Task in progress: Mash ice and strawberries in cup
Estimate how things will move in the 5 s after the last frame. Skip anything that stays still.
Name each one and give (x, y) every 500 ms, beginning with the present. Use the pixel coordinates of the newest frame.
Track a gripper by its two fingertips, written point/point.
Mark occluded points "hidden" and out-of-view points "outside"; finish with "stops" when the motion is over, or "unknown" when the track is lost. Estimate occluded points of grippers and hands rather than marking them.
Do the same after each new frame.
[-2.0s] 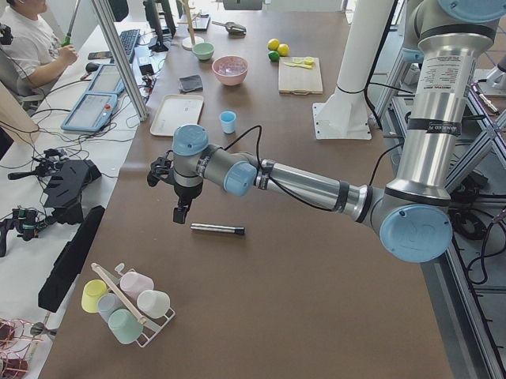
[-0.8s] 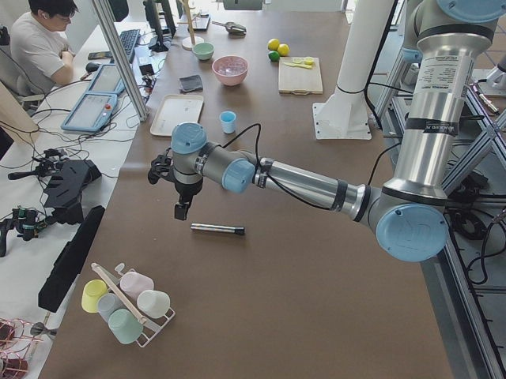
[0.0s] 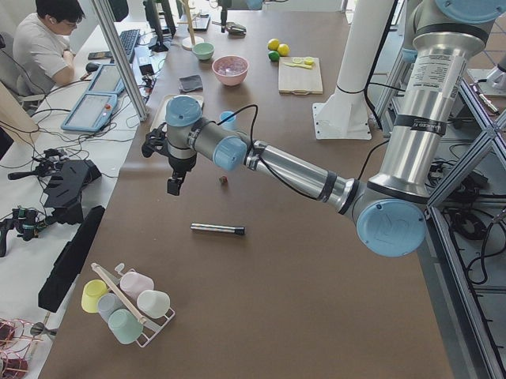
robot's right gripper: (222, 33)/(223, 28) (225, 52)/(225, 46) (228, 62)/(228, 56) (227, 67)/(227, 61) (227, 70)/(227, 63) (228, 73)/(228, 67) (229, 74)/(229, 68) (230, 74)/(229, 69) (230, 74)/(230, 71) (230, 74)/(230, 72) (228, 69)/(228, 67)

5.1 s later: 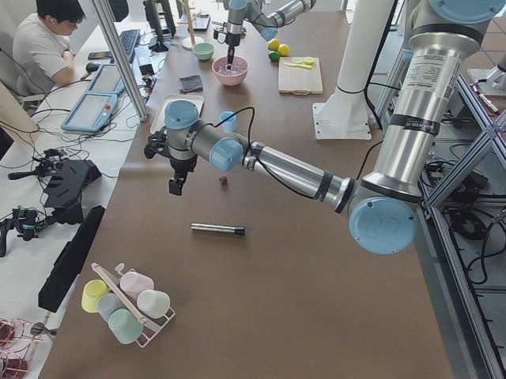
clear ice cube: (229, 66) (226, 82) (223, 97) (223, 105) (224, 109) hidden hidden hidden hidden hidden hidden
robot's right gripper: (228, 69)/(228, 66) (222, 75)/(223, 72) (220, 95)/(222, 92) (223, 108)/(224, 104) (224, 110)/(225, 107) (224, 110)/(227, 102) (222, 88)/(224, 80) (232, 66)/(229, 58) (234, 67)/(230, 60) (232, 69)/(229, 62) (234, 72)/(231, 65)

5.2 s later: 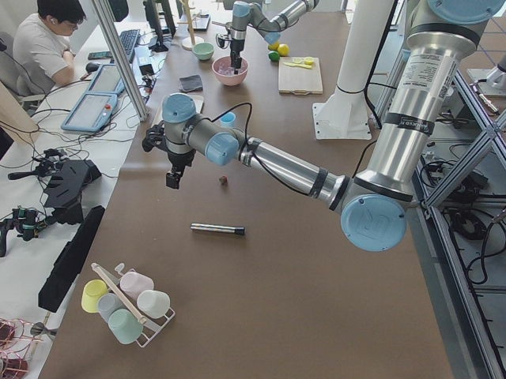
clear ice cube: (236, 73) (236, 73) (236, 73) (236, 73) (236, 71) (235, 69) (234, 66) (232, 76) (228, 91) (225, 106) (226, 110)
robot's right gripper: (235, 73)/(232, 66) (235, 74)/(233, 68) (235, 74)/(233, 70) (235, 74)/(233, 69) (235, 75)/(233, 70) (235, 75)/(234, 72) (234, 70)/(233, 68) (228, 69)/(228, 67) (223, 90)/(224, 87) (223, 107)/(224, 104) (219, 110)/(220, 107)

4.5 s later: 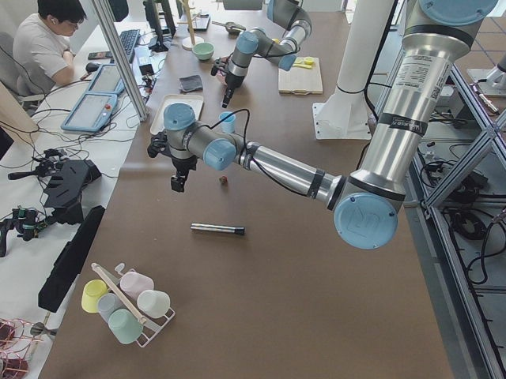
clear ice cube: (225, 107) (226, 110) (227, 113) (228, 117) hidden hidden hidden hidden hidden hidden hidden
robot's left gripper: (182, 191)/(193, 171) (182, 191)/(193, 171) (182, 189)/(193, 170) (182, 189)/(193, 169) (181, 189)/(193, 169) (181, 187)/(192, 167) (180, 183)/(191, 163) stops
robot's right gripper: (223, 107)/(224, 104) (219, 110)/(220, 107) (224, 114)/(226, 111) (226, 116)/(228, 112) (220, 107)/(223, 98) (222, 69)/(223, 62) (230, 61)/(228, 54) (224, 66)/(222, 59) (221, 69)/(219, 62) (224, 73)/(221, 66) (224, 73)/(222, 67)

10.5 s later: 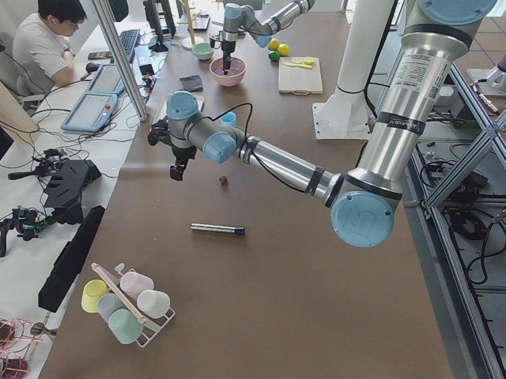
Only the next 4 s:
clear ice cube: (225, 73) (225, 70) (224, 67) (227, 79) (232, 95) (235, 110) (232, 109) stops
robot's left gripper: (180, 179)/(191, 160) (180, 180)/(191, 160) (180, 180)/(192, 161) (182, 180)/(193, 160) (184, 178)/(196, 159) (189, 180)/(200, 161) (195, 180)/(206, 161) stops
robot's right gripper: (225, 73)/(224, 69) (224, 73)/(224, 71) (223, 64)/(222, 62) (223, 73)/(223, 70) (233, 100)/(233, 96) (235, 109)/(235, 106) (232, 108)/(232, 104) (230, 107)/(231, 104) (227, 108)/(228, 105)

